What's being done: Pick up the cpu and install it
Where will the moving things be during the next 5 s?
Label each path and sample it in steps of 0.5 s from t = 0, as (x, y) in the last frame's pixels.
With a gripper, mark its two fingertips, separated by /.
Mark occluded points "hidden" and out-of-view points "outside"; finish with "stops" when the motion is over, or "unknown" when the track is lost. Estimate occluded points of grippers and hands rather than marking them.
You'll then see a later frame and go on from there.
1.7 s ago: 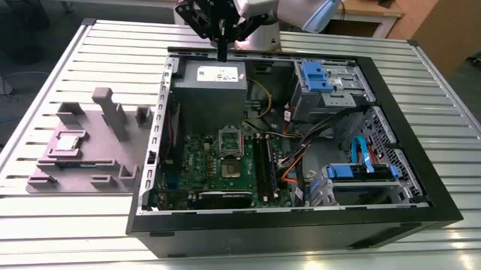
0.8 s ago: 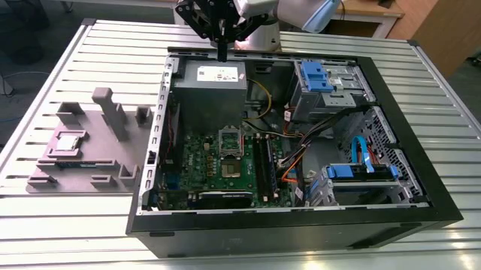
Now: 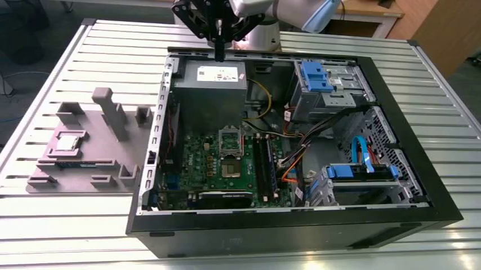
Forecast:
gripper: (221, 62)/(221, 62) (216, 62)/(216, 62) (214, 62)/(214, 62) (213, 62)/(212, 62) (210, 62)/(210, 62) (208, 62)/(207, 62) (204, 62)/(204, 62) (201, 62)/(201, 62) (197, 62)/(197, 62) (194, 61)/(193, 61) (189, 61)/(189, 61)

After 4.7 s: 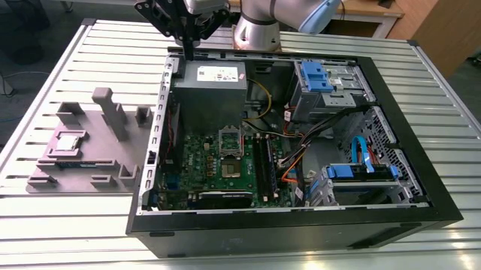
gripper: (192, 61)/(192, 61) (188, 61)/(188, 61) (187, 61)/(187, 61) (187, 61)/(186, 61) (186, 61)/(186, 61) (186, 61)/(185, 61) (184, 61)/(183, 61) (181, 61)/(180, 61) (176, 61)/(176, 61) (171, 61)/(171, 61) (164, 62)/(163, 62)

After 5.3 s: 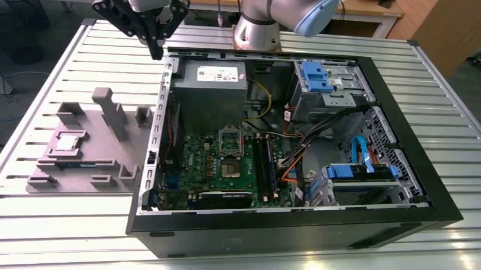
gripper: (160, 62)/(159, 62) (154, 62)/(154, 62) (148, 62)/(147, 62) (140, 63)/(140, 63) (133, 64)/(132, 64) (130, 64)/(129, 64) (129, 64)/(129, 64) (122, 64)/(122, 64) (117, 64)/(117, 64) (117, 65)/(117, 65) (112, 67)/(112, 67)

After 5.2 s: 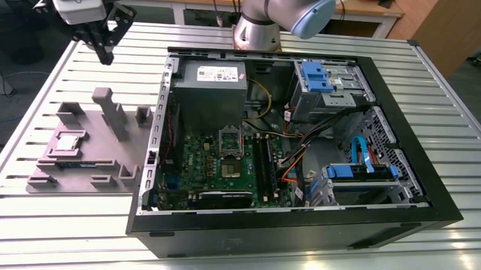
gripper: (110, 68)/(110, 68) (103, 71)/(103, 71) (97, 73)/(97, 73) (91, 75)/(90, 75) (84, 76)/(84, 76) (81, 79)/(81, 79) (80, 83)/(79, 83) (78, 87)/(78, 87) (77, 91)/(77, 91) (76, 96)/(75, 96) (74, 101)/(73, 101)

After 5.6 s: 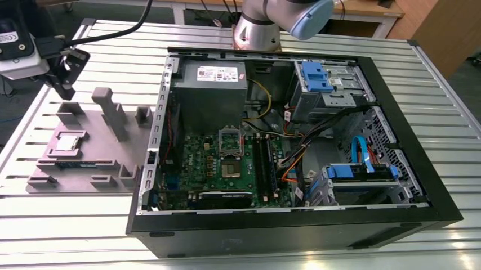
gripper: (72, 104)/(72, 104) (71, 105)/(71, 105) (70, 107)/(69, 107) (68, 108)/(68, 108) (68, 108)/(68, 108) (68, 108)/(68, 108) (68, 109)/(68, 108) (67, 109)/(66, 109) (63, 110)/(63, 110) (62, 113)/(62, 113) (62, 116)/(61, 116)

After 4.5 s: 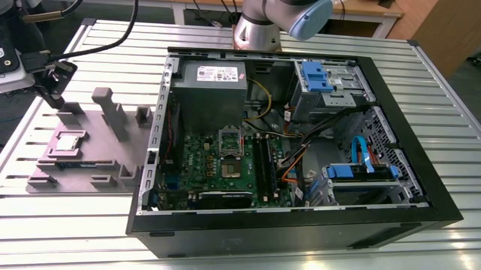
gripper: (62, 113)/(62, 113) (62, 116)/(61, 116) (60, 120)/(59, 120) (59, 122)/(58, 122) (58, 124)/(58, 124) (59, 127)/(58, 127) (60, 129)/(59, 129) (60, 130)/(60, 130) stops

